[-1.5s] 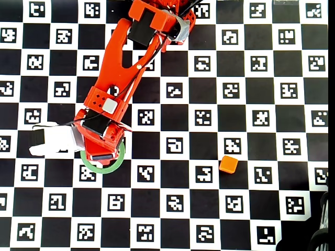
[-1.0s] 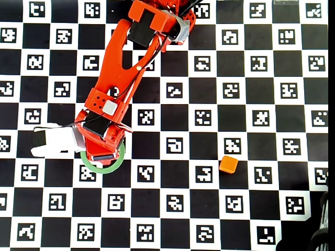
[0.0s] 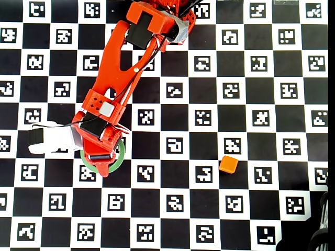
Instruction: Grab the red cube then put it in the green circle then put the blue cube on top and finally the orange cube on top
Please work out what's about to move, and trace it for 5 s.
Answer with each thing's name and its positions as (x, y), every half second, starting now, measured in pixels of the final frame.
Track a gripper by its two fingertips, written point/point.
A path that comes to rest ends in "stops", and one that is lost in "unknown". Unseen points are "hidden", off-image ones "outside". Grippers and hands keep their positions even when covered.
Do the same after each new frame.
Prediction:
red robot gripper: (105, 176)/(104, 142) (105, 177)/(104, 142) (113, 171)/(109, 139) (140, 184)/(138, 145) (190, 182)/(189, 144) (224, 184)/(225, 146) (234, 190)/(235, 152) (236, 193)/(238, 155) (229, 191)/(233, 155) (226, 190)/(232, 156) (223, 191)/(232, 156)

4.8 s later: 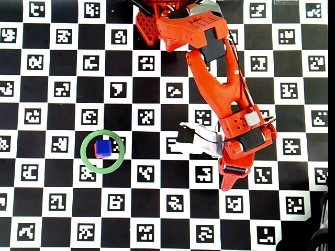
red robot gripper: (224, 190)/(232, 156) (222, 191)/(232, 156) (221, 192)/(232, 156) (225, 181)/(233, 157) (229, 173)/(234, 157) (207, 168)/(210, 152) (185, 163)/(185, 147) (152, 160)/(152, 143) (115, 161)/(117, 144) (103, 161)/(105, 143) (105, 157)/(105, 140)

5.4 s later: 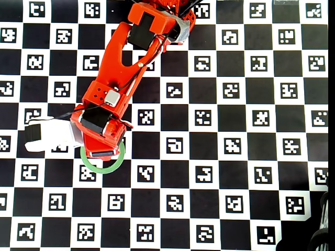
red robot gripper: (106, 154)/(106, 138) (106, 155)/(105, 139) (105, 156)/(105, 140) (105, 156)/(105, 140) (105, 156)/(104, 140) (104, 155)/(104, 139) (104, 158)/(104, 139) (104, 167)/(104, 139) (106, 177)/(106, 137) (111, 169)/(115, 129) (131, 150)/(137, 112)

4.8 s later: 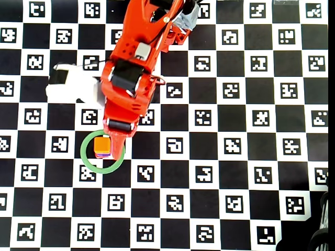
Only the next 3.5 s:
red robot gripper: (116, 159)/(122, 120) (151, 134)/(155, 101) (165, 113)/(165, 97) (175, 107)/(170, 104) (171, 102)/(167, 101) (171, 94)/(166, 93) stops

